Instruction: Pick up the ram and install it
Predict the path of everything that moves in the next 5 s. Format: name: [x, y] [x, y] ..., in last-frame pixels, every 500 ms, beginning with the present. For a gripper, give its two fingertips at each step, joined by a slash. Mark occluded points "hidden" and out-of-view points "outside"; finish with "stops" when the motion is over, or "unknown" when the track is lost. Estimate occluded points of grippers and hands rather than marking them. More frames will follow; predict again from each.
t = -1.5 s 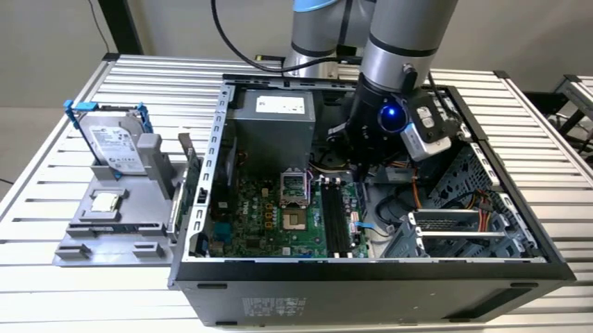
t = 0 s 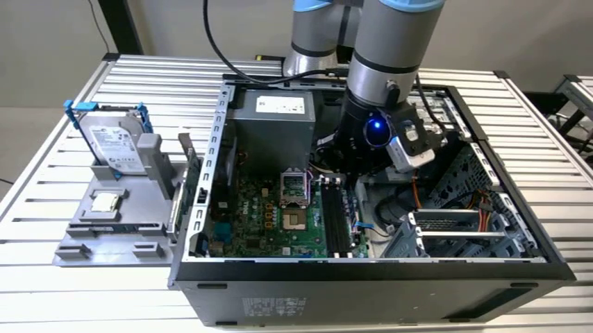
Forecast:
RAM stick: [349, 200] [349, 202] [349, 205] [348, 207] [349, 210] [349, 211] [349, 212] stops
gripper: [348, 186]/[348, 186] [347, 189]/[347, 189] [348, 192]/[348, 192] [348, 195]/[348, 195] [348, 198]/[348, 198] [348, 200]/[348, 200] [348, 201]/[348, 201] [347, 202]/[347, 202] stops

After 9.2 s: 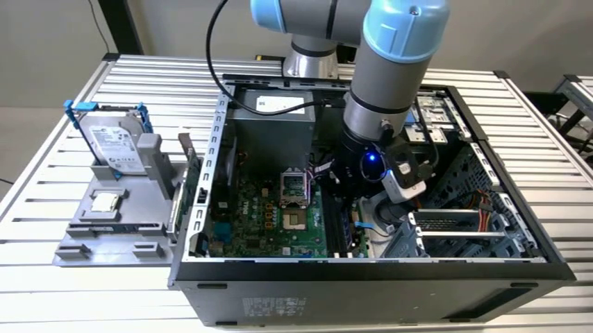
gripper: [344, 208]/[344, 208] [344, 208]/[344, 208] [351, 207]/[337, 206] [369, 204]/[321, 203] [372, 198]/[322, 197] [376, 191]/[324, 189] [368, 191]/[331, 190] [349, 194]/[349, 194] stops

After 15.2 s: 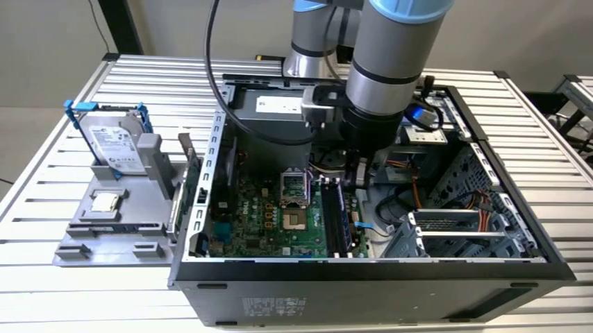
gripper: [348, 190]/[348, 190] [348, 190]/[348, 190] [348, 190]/[348, 190] [347, 192]/[347, 192] [347, 193]/[347, 193] [347, 195]/[347, 195] [347, 198]/[347, 198] [346, 200]/[346, 200] [346, 203]/[346, 203] [345, 205]/[345, 205] [344, 208]/[344, 208]

